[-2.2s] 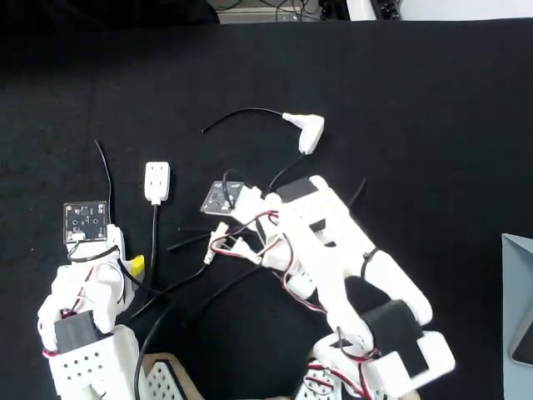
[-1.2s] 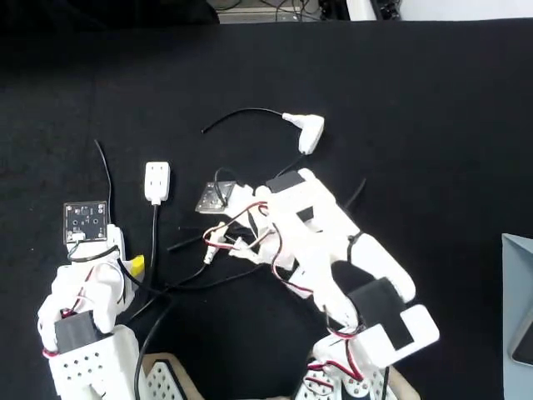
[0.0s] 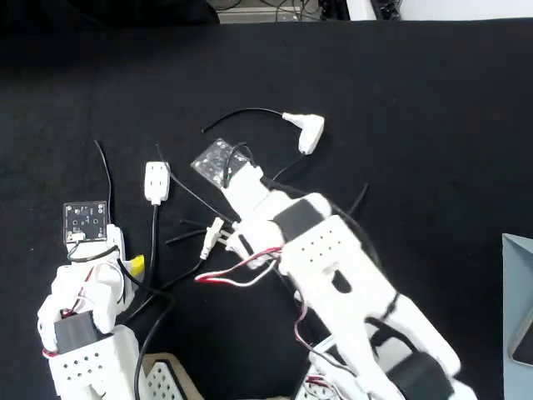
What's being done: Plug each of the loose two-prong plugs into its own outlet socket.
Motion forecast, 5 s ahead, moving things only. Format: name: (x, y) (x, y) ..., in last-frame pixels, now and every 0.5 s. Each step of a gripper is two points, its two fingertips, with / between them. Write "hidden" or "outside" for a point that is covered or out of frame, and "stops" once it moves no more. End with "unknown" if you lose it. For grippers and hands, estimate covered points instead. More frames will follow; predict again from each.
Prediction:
white two-prong plug with black cord: (243, 231) hidden hidden hidden hidden hidden hidden (218, 229) hidden (264, 212) (306, 202)
left gripper: (142, 257)/(136, 257) (142, 257)/(136, 257) (142, 257)/(136, 257) (142, 257)/(136, 257) (142, 257)/(136, 257) (142, 257)/(136, 257) (136, 235)/(129, 235) (163, 217)/(157, 216) (204, 228)/(198, 227) (175, 212)/(168, 212) (162, 215)/(155, 215)
right gripper: (238, 237)/(247, 227) (206, 247)/(215, 238) (201, 252)/(210, 243) (201, 252)/(210, 243) (205, 253)/(214, 244) (206, 253)/(215, 244) (210, 244)/(220, 235) (211, 235)/(222, 227) (209, 243)/(219, 234) (257, 214)/(270, 208) (300, 205)/(312, 201)

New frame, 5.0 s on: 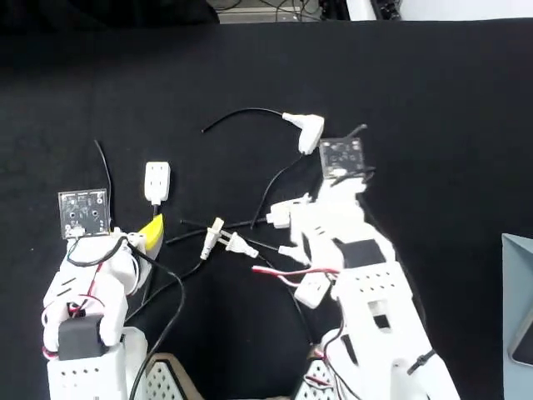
white two-prong plug with black cord: (306, 202) (308, 199) (310, 198) (311, 198) (310, 199) (309, 198) (302, 203) hidden (315, 179) (322, 157) (316, 178)
white outlet socket with black cord: (291, 212) (291, 212) (291, 212) (291, 212) (291, 212) (291, 213) (288, 217) (286, 219) (298, 209) (301, 207) (301, 208)
right gripper: (300, 205)/(312, 201) (303, 203)/(315, 199) (304, 202)/(317, 198) (305, 202)/(317, 198) (303, 203)/(316, 199) (303, 203)/(316, 198) (296, 207)/(309, 202) (296, 210)/(308, 205) (306, 190)/(319, 186) (316, 159)/(329, 157) (310, 182)/(323, 178)

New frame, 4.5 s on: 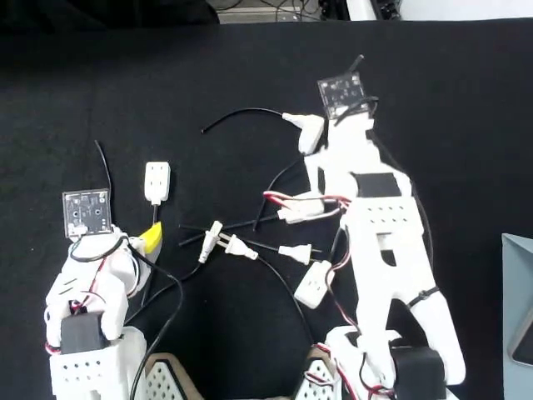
white two-prong plug with black cord: (323, 155) (316, 179) (315, 188) (317, 193) (319, 197) (321, 200) (312, 206) (309, 210) stops
white outlet socket with black cord: (301, 208) (301, 208) (302, 210) (303, 213) (304, 214) (305, 216) (296, 221) stops
right gripper: (316, 157)/(330, 155) (310, 183)/(322, 180) (310, 192)/(322, 188) (311, 197)/(323, 193) (313, 200)/(326, 197) (315, 204)/(328, 200) (306, 209)/(319, 205) (303, 213)/(316, 209) (304, 211)/(317, 208) (305, 212)/(320, 208) (305, 215)/(325, 211)

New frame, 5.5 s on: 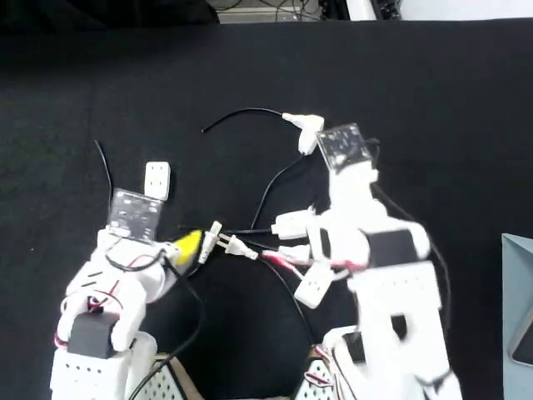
white two-prong plug with black cord: (311, 211) (311, 211) (311, 210) (311, 208) hidden (230, 132) stops
white outlet socket with black cord: (295, 224) (295, 224) (295, 224) (296, 222) hidden (237, 152) stops
white two-prong plug with black cord: (298, 253) (298, 253) (298, 253) (298, 253) (298, 253) (298, 253) (298, 253) (298, 253) (298, 253) (295, 256) (294, 240)
left gripper: (201, 232)/(195, 229) (235, 234)/(229, 227) (274, 239)/(264, 218) (291, 224)/(279, 202) (279, 182)/(261, 165) (260, 153)/(240, 139) (199, 158)/(175, 151) (157, 188)/(138, 186) (149, 219)/(139, 220) (149, 219)/(139, 220) (148, 216)/(135, 217)
right gripper: (313, 211)/(335, 206) (320, 213)/(340, 209) (336, 212)/(348, 210) (339, 211)/(349, 210) (339, 211)/(349, 210) (339, 211)/(349, 210) (330, 219)/(342, 216) (312, 234)/(328, 227) (291, 248)/(310, 238) (288, 259)/(302, 245) (288, 246)/(300, 233)

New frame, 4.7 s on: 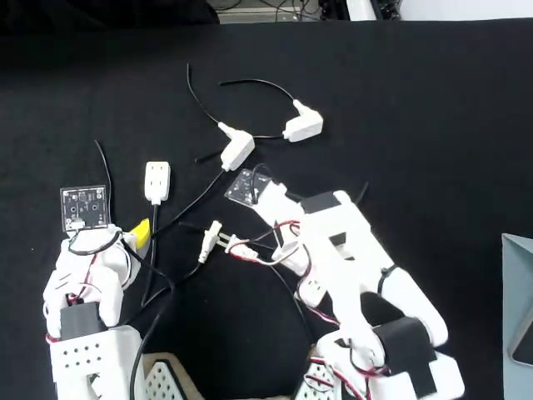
white two-prong plug with black cord: (293, 257) (294, 228) (294, 200) (297, 180) (302, 175) (306, 170) (307, 169) (307, 169) (272, 184) (227, 204) (197, 216)
white outlet socket with black cord: (157, 182) (157, 182) (157, 182) (157, 182) (157, 182) (157, 182) hidden hidden hidden hidden (167, 238)
left gripper: (149, 219)/(139, 220) (147, 214)/(132, 215) (144, 209)/(126, 210) (147, 201)/(125, 203) (159, 191)/(134, 190) (170, 180)/(143, 178) (165, 179)/(140, 174) (179, 231)/(157, 219) (177, 225)/(154, 216) (169, 201)/(143, 196) (173, 189)/(150, 187)
right gripper: (287, 263)/(299, 248) (288, 234)/(300, 223) (288, 204)/(301, 197) (290, 184)/(304, 180) (294, 179)/(309, 176) (299, 174)/(314, 172) (300, 173)/(315, 172) (300, 173)/(315, 172) (265, 189)/(279, 186) (221, 211)/(234, 204) (191, 223)/(204, 214)

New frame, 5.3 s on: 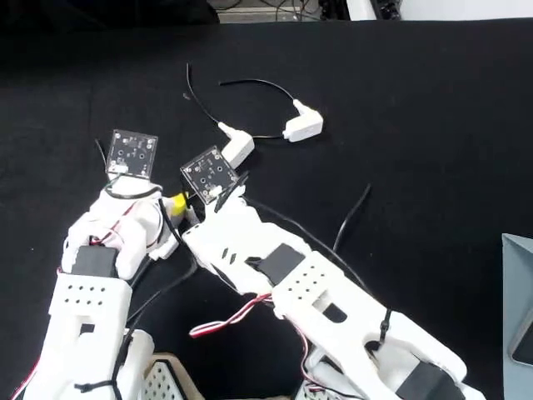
white two-prong plug with black cord: (192, 217) (192, 217) (177, 206) (173, 213) (171, 214) (170, 213) hidden hidden hidden (178, 209) hidden
white outlet socket with black cord: (167, 238) (167, 238) (166, 238) (166, 239) (166, 239) (167, 239) (169, 240) (178, 252) stops
left gripper: (187, 193)/(168, 190) (186, 198)/(175, 198) (127, 202)/(119, 203) (127, 206)/(119, 207) (127, 209)/(120, 210) (142, 196)/(135, 197) (168, 200)/(161, 199) (157, 192)/(150, 193) (143, 191)/(137, 193) (147, 193)/(140, 194) (178, 202)/(172, 202)
right gripper: (186, 223)/(198, 214) (186, 223)/(198, 214) (165, 205)/(182, 197) (163, 216)/(179, 206) (161, 218)/(176, 208) (160, 217)/(175, 207) (161, 217)/(175, 207) (164, 222)/(177, 211) (167, 219)/(181, 208) (172, 219)/(186, 209) (177, 229)/(191, 218)

